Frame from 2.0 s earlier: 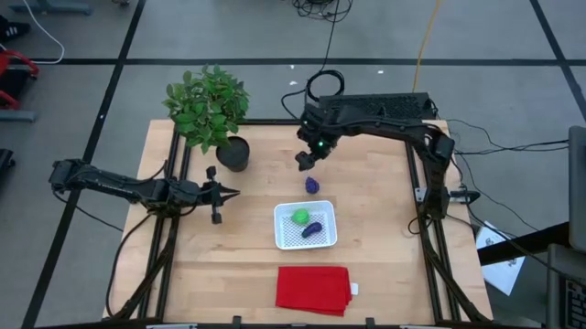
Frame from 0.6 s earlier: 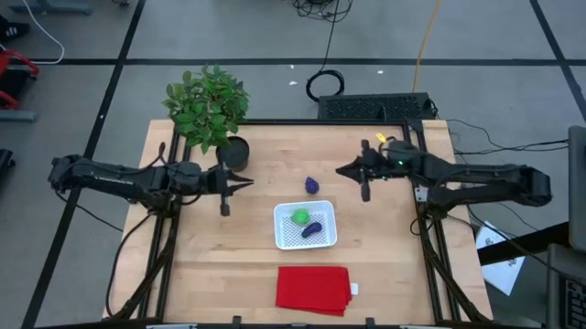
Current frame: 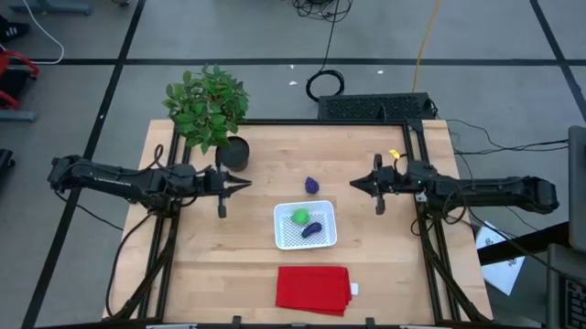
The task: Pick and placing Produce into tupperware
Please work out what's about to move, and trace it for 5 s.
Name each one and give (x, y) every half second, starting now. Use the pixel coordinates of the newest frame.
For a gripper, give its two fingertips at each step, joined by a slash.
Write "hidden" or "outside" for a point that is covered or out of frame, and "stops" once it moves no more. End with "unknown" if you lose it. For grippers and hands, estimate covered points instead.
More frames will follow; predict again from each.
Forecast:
robot's left gripper: (252, 182)/(252, 184) (252, 184)/(252, 185) (258, 175)/(258, 177) (273, 155)/(273, 157) (296, 143)/(295, 145) (304, 157)/(304, 158) (315, 158)/(315, 159) (316, 162)/(316, 162) (310, 168)/(310, 168) (314, 175)/(313, 175) (321, 177)/(310, 184)

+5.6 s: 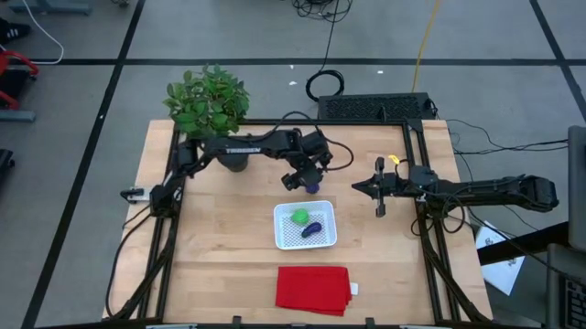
purple toy grapes: (312, 186) (312, 186) (312, 186) hidden hidden hidden hidden hidden hidden (328, 169) (316, 165)
robot's left gripper: (326, 171)/(308, 185) (320, 180)/(301, 191) (322, 183)/(302, 194) (323, 184)/(304, 194) (322, 181)/(303, 192) (321, 178)/(303, 189) (317, 183)/(306, 189) (316, 182)/(308, 187) (320, 177)/(312, 182) (330, 164)/(323, 171) (317, 151)/(312, 162)

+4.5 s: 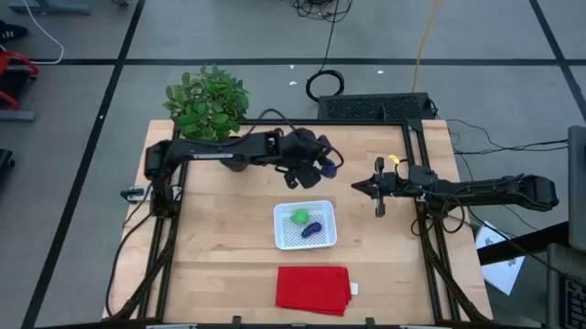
purple toy grapes: (328, 169) (316, 165) (311, 173) (308, 183) (307, 195) (303, 204) (295, 209) (291, 214) (293, 218) (296, 221) (302, 227)
robot's left gripper: (330, 164)/(323, 171) (317, 151)/(312, 162) (309, 168)/(302, 182) (297, 169)/(292, 181) (307, 188)/(303, 199) (302, 198)/(299, 208) (292, 204)/(290, 214) (289, 208)/(287, 217) (291, 206)/(290, 216) (295, 218)/(293, 227) (300, 221)/(298, 230)

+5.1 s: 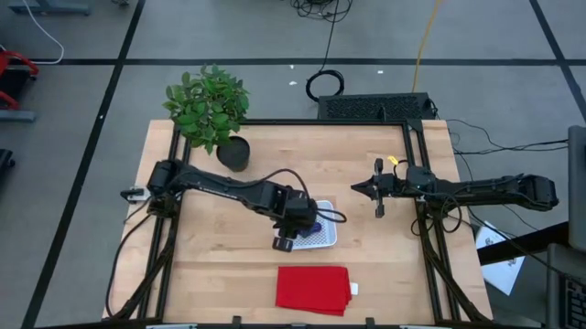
robot's left gripper: (300, 223)/(298, 232) (300, 227)/(298, 236) (297, 229)/(295, 238) (296, 228)/(295, 237) (295, 226)/(296, 235) (295, 228)/(296, 237) (293, 230)/(294, 238) (294, 230)/(295, 239) (295, 229)/(295, 243) (293, 229)/(294, 244) (301, 226)/(301, 241)

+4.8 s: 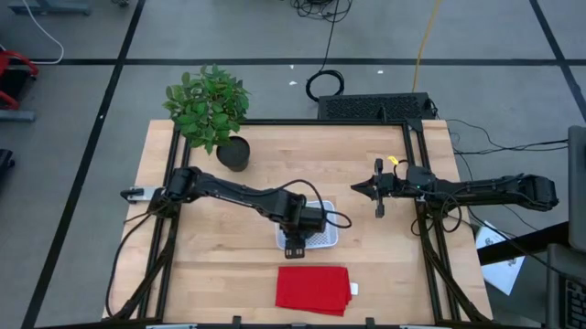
robot's left gripper: (299, 227)/(299, 243) (300, 232)/(300, 235) (303, 214)/(303, 215) (294, 187)/(294, 187) (270, 179)/(270, 179) (239, 170)/(239, 170) (227, 173)/(227, 173) (217, 173)/(217, 173) (219, 176)/(219, 176) (221, 175)/(221, 175) (226, 183)/(226, 183)

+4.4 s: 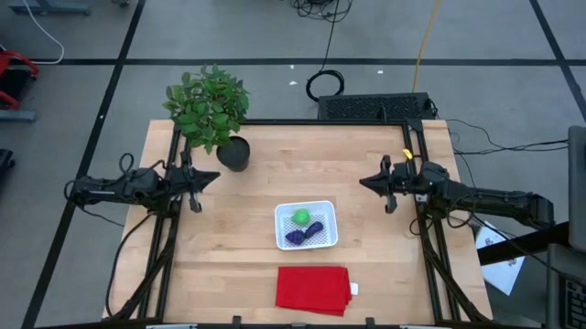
robot's left gripper: (220, 174)/(220, 174) (225, 179)/(225, 179) (228, 196)/(228, 196) stops

